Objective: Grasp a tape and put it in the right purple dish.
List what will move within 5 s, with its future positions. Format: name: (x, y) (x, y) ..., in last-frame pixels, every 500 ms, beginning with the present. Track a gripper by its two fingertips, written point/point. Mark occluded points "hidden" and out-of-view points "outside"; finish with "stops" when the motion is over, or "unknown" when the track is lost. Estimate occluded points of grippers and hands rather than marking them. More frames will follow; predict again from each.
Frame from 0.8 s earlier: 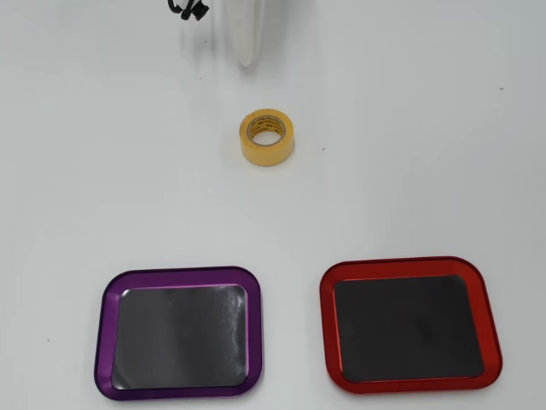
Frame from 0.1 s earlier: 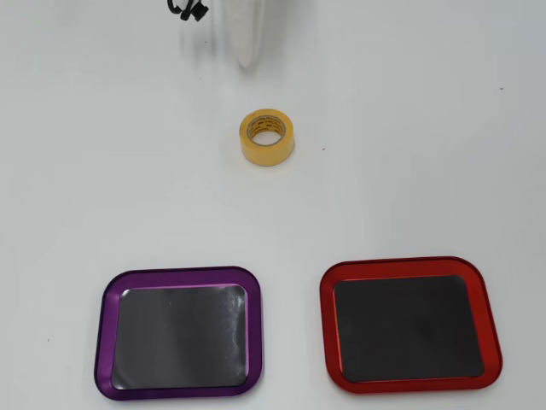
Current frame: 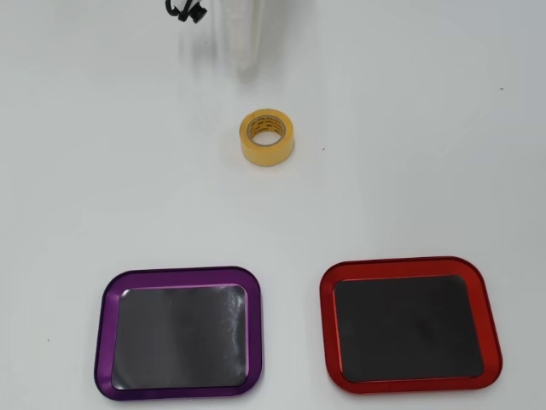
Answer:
yellow tape roll: (266, 137) (266, 137) (266, 137) (266, 137) (266, 137) (268, 135) (270, 116) (266, 105) (261, 97) (222, 192) (182, 288)
gripper: (239, 61)/(239, 61) (226, 37)/(226, 38) (259, 61)/(266, 82) (263, 95)/(269, 120) (263, 92)/(269, 118) (265, 101)/(271, 127) (265, 105)/(265, 107) (256, 45)/(256, 45) (244, 104)/(244, 104) (185, 225)/(185, 226) (154, 261)/(154, 262)

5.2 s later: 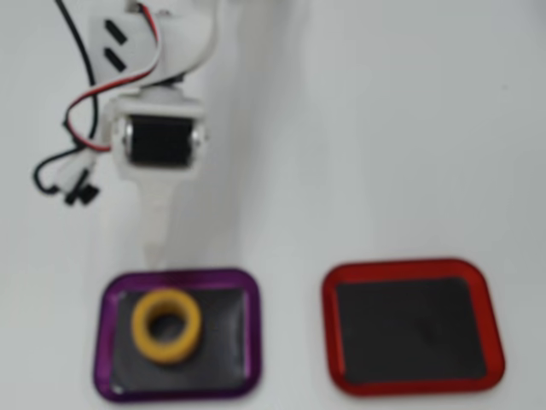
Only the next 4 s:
yellow tape roll: (166, 326) (138, 354) stops
gripper: (146, 260)/(147, 262) (169, 236)/(172, 244) (189, 38)/(192, 39) (223, 39)/(218, 45) (235, 74)/(232, 77) (244, 68)/(243, 70) (246, 63)/(246, 63) (259, 63)/(259, 63) (267, 62)/(267, 62)

